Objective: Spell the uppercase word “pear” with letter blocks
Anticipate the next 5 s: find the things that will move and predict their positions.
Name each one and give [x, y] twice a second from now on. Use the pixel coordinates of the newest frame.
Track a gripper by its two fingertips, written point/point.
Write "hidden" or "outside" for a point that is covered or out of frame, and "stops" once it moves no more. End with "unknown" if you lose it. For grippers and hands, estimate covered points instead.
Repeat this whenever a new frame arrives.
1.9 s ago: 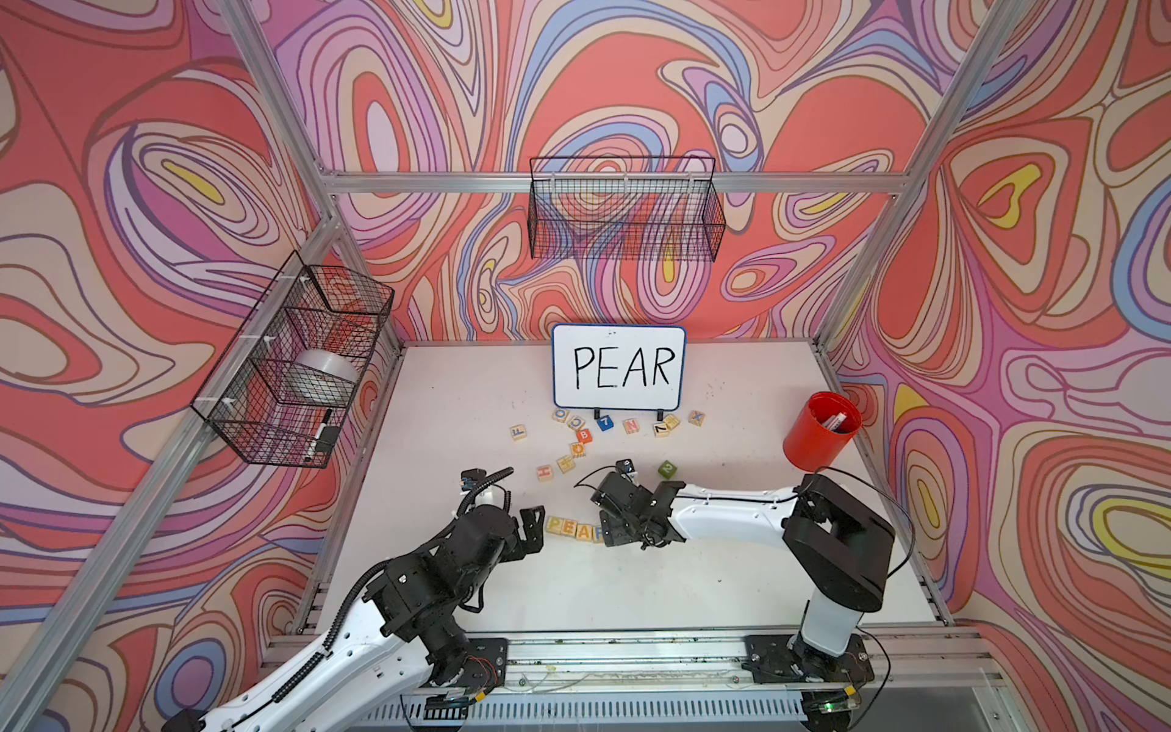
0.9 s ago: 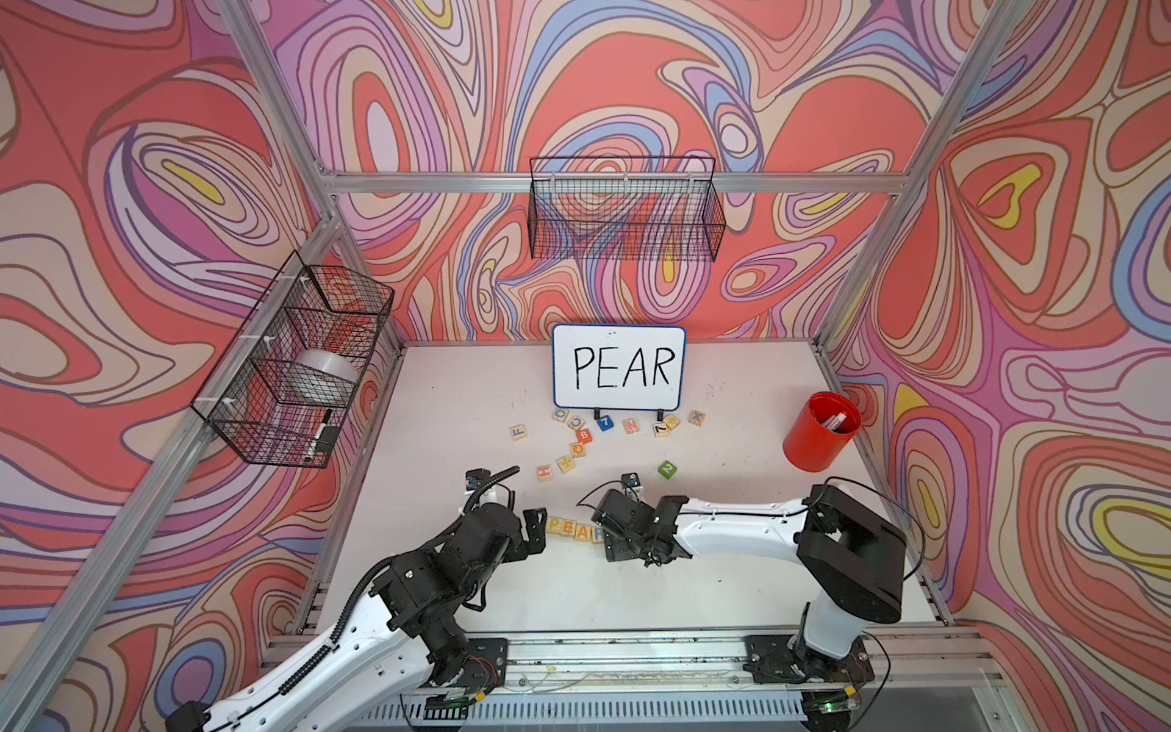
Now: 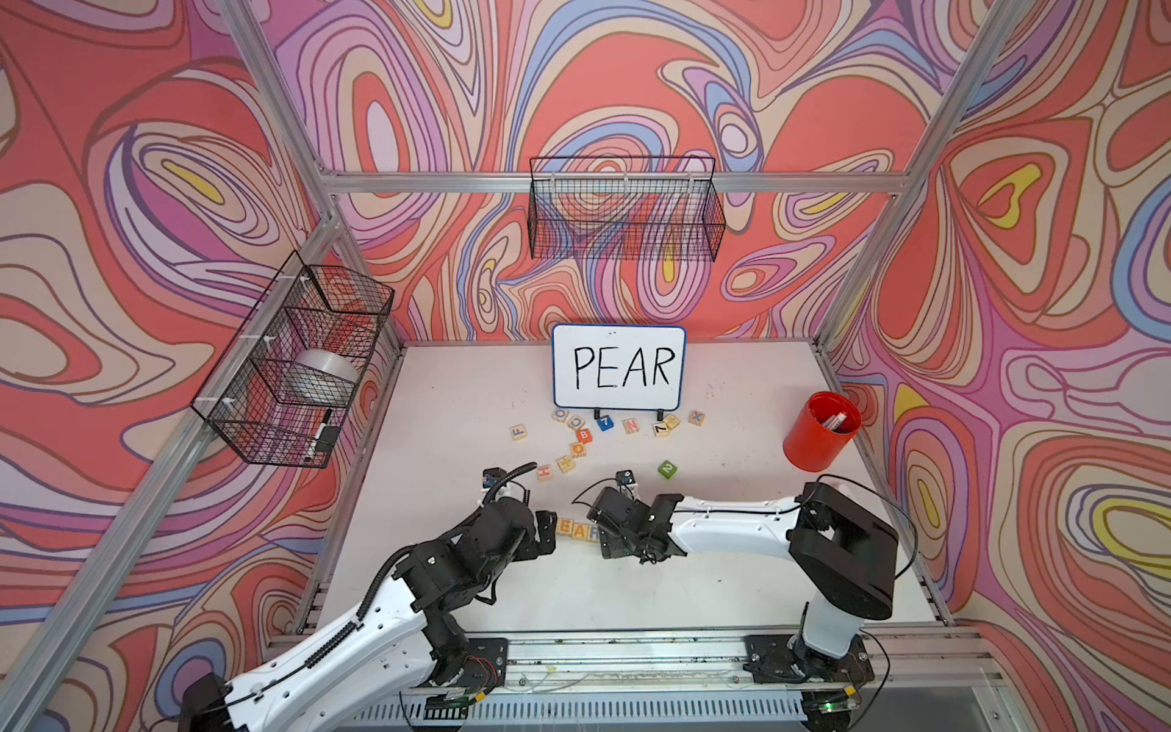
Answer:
robot's left gripper: [504, 524]/[552, 518] [531, 526]/[576, 524] [540, 526]/[585, 525] [499, 520]/[546, 512] [486, 529]/[534, 519] stops
robot's right gripper: [607, 539]/[643, 531] [608, 538]/[645, 530] [610, 538]/[647, 531] [585, 547]/[621, 537] [580, 542]/[616, 532] [579, 540]/[615, 530] [594, 550]/[630, 539] [595, 546]/[632, 535] [595, 544]/[631, 534] [597, 539]/[634, 529] [616, 527]/[655, 518]

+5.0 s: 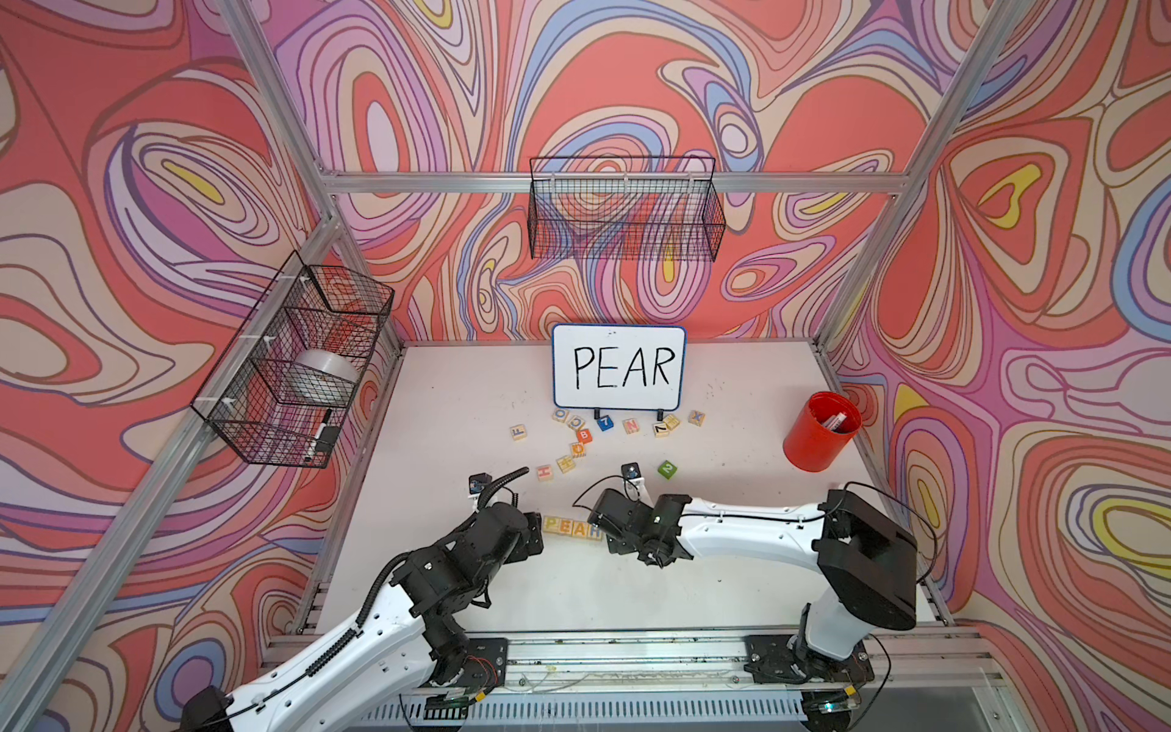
robot's left gripper: [487, 528]/[536, 518] [487, 528]/[535, 518] [487, 527]/[535, 518] [495, 526]/[543, 518] [534, 523]/[579, 520] [546, 519]/[589, 516] [535, 511]/[580, 507] [466, 478]/[515, 465] [419, 471]/[469, 459] [441, 457]/[488, 452] [445, 444]/[491, 442]
robot's right gripper: [616, 528]/[655, 519] [611, 534]/[649, 524] [604, 533]/[641, 523] [613, 526]/[652, 516] [665, 500]/[711, 497] [684, 505]/[732, 506] [688, 501]/[737, 504] [737, 456]/[787, 468] [772, 432]/[819, 448] [779, 427]/[824, 443] [760, 421]/[803, 431]

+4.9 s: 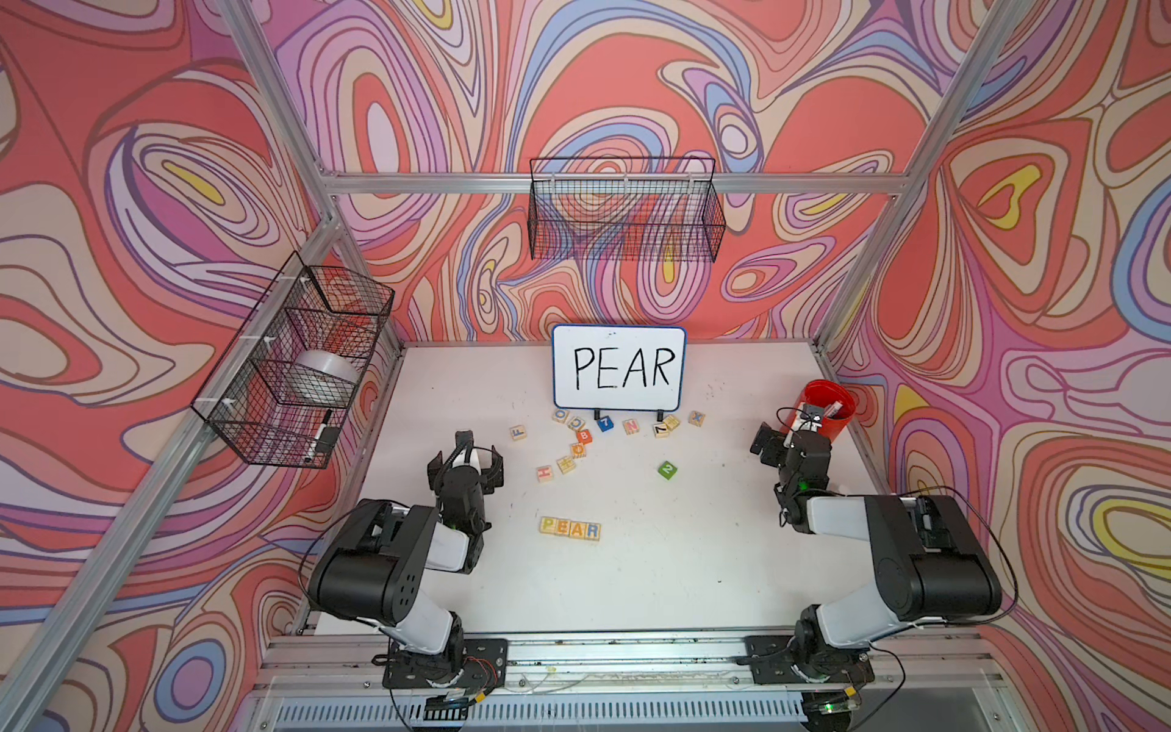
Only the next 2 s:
robot's right gripper: [764, 425]/[807, 436] [748, 426]/[790, 431] stops

